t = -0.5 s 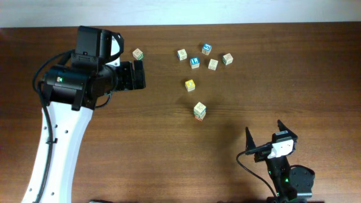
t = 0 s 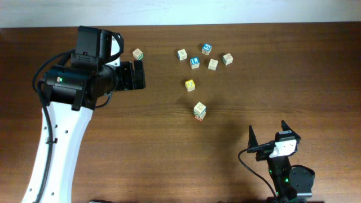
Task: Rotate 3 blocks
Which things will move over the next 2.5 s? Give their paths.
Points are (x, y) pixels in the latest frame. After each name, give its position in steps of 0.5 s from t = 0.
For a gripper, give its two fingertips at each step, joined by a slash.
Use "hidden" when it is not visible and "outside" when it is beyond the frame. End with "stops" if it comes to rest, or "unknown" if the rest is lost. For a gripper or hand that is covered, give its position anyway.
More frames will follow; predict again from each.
robot's left gripper: (110, 77)/(143, 73) (105, 78)/(139, 74) (84, 88)/(116, 80) (85, 115)/(118, 116) (89, 126)/(121, 129) (89, 126)/(121, 129)

